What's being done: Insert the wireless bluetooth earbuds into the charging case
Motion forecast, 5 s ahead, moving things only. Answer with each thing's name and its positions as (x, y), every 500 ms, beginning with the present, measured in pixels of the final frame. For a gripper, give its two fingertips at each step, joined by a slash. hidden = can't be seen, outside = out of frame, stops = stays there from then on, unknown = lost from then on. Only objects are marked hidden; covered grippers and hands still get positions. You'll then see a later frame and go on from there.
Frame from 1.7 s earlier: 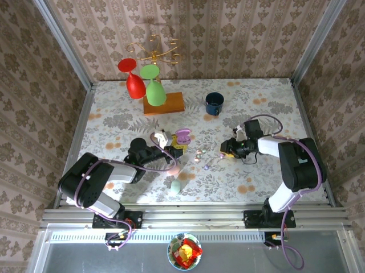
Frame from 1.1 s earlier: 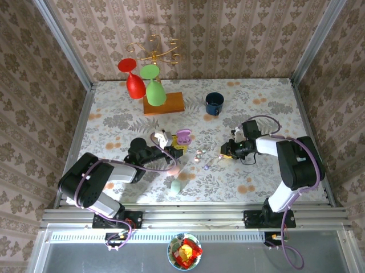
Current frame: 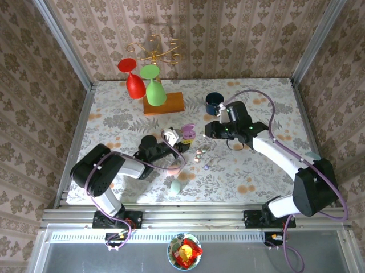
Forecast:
purple charging case: (188, 131) (189, 131) (189, 131) (190, 130) (191, 133) (192, 134) (192, 133) (192, 131) (193, 131) (196, 131) (199, 131)
purple earbud: (204, 135) hidden hidden hidden (194, 136) hidden hidden hidden hidden hidden hidden
robot's left gripper: (188, 134)/(192, 139) (191, 133)/(195, 138) (191, 133)/(195, 138) (191, 132)/(195, 137) (192, 135)/(195, 140) (192, 135)/(195, 140) (191, 132)/(195, 137) (194, 132)/(197, 137) (194, 131)/(197, 136) (187, 130)/(198, 145) (179, 134)/(192, 149)
robot's right gripper: (204, 131)/(207, 131) (190, 129)/(193, 129) (188, 132)/(191, 131) (186, 131)/(193, 131) (193, 119)/(200, 119) (189, 124)/(196, 123) (202, 127)/(210, 130) (195, 127)/(198, 133) (195, 128)/(195, 130) (204, 126)/(205, 129) (202, 123)/(204, 125)

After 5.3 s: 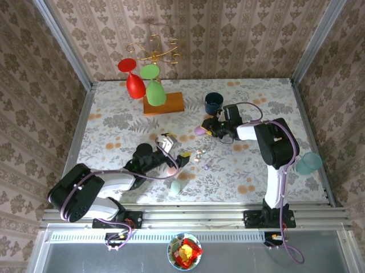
robot's left gripper: (177, 137)/(190, 151) (174, 137)/(185, 156) (172, 153)/(177, 172) (171, 162)/(173, 175) (174, 156)/(176, 166) (183, 143)/(187, 152) (174, 147)/(179, 164) (170, 160)/(174, 174) (172, 163)/(173, 169) (174, 150)/(177, 157) (181, 146)/(184, 153)
robot's right gripper: (201, 126)/(205, 129) (207, 126)/(214, 131) (212, 133)/(220, 137) (212, 133)/(220, 137) (212, 132)/(220, 136) (201, 138)/(207, 142) (196, 142)/(202, 145) (198, 141)/(204, 144) (199, 141)/(205, 144) (198, 140)/(204, 144) (185, 148)/(190, 151)

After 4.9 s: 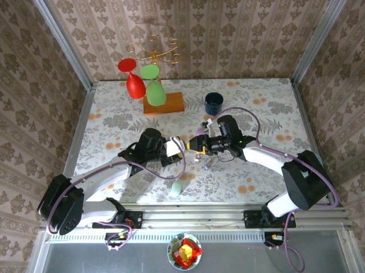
pink charging case: hidden (181, 147) (184, 142) (183, 126) (181, 126) (181, 126) (181, 126) (181, 128) (181, 132) (181, 137) (181, 139)
robot's left gripper: (180, 146)/(183, 153) (181, 146)/(184, 154) (175, 139)/(183, 156) (165, 126)/(177, 143) (175, 120)/(183, 136) (182, 123)/(186, 135) (182, 123)/(186, 134) (183, 125)/(186, 132) (183, 130)/(185, 137) (182, 138)/(184, 145) (182, 139)/(184, 146)
robot's right gripper: (187, 147)/(193, 149) (184, 148)/(188, 149) (187, 144)/(188, 145) (188, 126)/(188, 128) (186, 127)/(186, 129) (187, 127)/(186, 129) (187, 127)/(186, 129) (187, 127)/(186, 129) (199, 123)/(200, 128) (189, 144)/(198, 134) (185, 145)/(194, 133)

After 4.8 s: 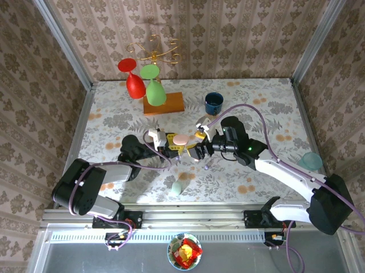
pink charging case: (181, 139) (180, 139) (180, 139) (179, 139) (178, 138) (177, 138) (174, 135) (170, 131) stops
robot's left gripper: (182, 139)/(184, 146) (182, 140)/(184, 147) (181, 140)/(182, 146) (180, 139)/(182, 146) (179, 138)/(181, 144) (180, 140)/(182, 147) (176, 137)/(178, 143) (171, 132)/(173, 138) stops
robot's right gripper: (187, 147)/(195, 135) (184, 142)/(194, 130) (183, 142)/(191, 129) (182, 142)/(191, 128) (181, 138)/(191, 123) (182, 129)/(193, 116) (196, 127)/(208, 118) (201, 147)/(208, 148) (193, 160)/(198, 162) (193, 158)/(198, 160) (193, 154)/(198, 157)

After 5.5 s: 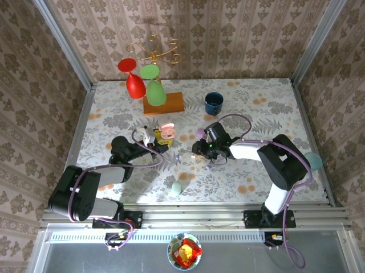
pink charging case: (167, 131) (167, 131) (167, 131) (167, 131) (167, 132) (167, 133) (167, 132) (173, 133) (181, 135) (184, 136) (184, 136)
pink earbud: (193, 156) (193, 156) (191, 156) (190, 156) (190, 155) (189, 156) (190, 156) (196, 152) (201, 146) hidden hidden
robot's left gripper: (169, 133)/(172, 139) (169, 133)/(172, 139) (170, 133)/(172, 139) (169, 133)/(172, 139) (169, 133)/(172, 139) (169, 134)/(172, 140) (169, 134)/(172, 140) (173, 134)/(177, 140) (181, 136)/(185, 141) (184, 138)/(187, 143) (184, 137)/(187, 143)
robot's right gripper: (193, 150)/(197, 153) (196, 155)/(201, 158) (191, 152)/(195, 155) (189, 150)/(193, 152) (188, 151)/(193, 153) (188, 154)/(191, 155) (189, 154)/(191, 154) (200, 146)/(203, 147) (199, 141)/(202, 141) (184, 133)/(186, 133) (182, 138)/(185, 138)

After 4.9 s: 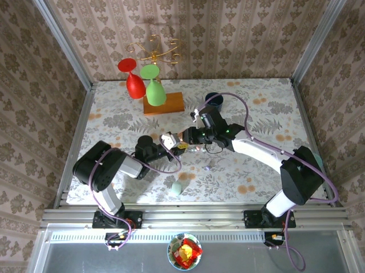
pink charging case: (184, 136) (184, 135) (184, 135) (182, 134) (180, 134) (179, 136) (178, 137) (177, 137) (176, 136) (174, 136) (172, 136)
pink earbud: hidden hidden hidden (183, 136) (182, 137) (180, 138) (180, 139) (179, 139) (177, 139) (175, 138) (174, 138)
pink earbud: (198, 148) (198, 148) (198, 148) (198, 148) (198, 148) (198, 148) (197, 150) (196, 153) (195, 156) (194, 158) (194, 160)
robot's left gripper: (184, 138)/(188, 143) (184, 137)/(187, 142) (184, 137)/(187, 143) (184, 135)/(187, 141) (179, 135)/(183, 141) (179, 136)/(183, 142) (178, 137)/(182, 143) (178, 137)/(181, 143) (175, 136)/(179, 142) (173, 137)/(177, 142) (172, 137)/(176, 142)
robot's right gripper: (182, 137)/(185, 137) (182, 138)/(185, 138) (181, 138)/(184, 138) (187, 139)/(195, 138) (202, 139)/(209, 140) (194, 139)/(200, 139) (192, 142)/(198, 142) (193, 150)/(199, 150) (192, 154)/(198, 154) (188, 148)/(194, 147) (185, 158)/(192, 157)

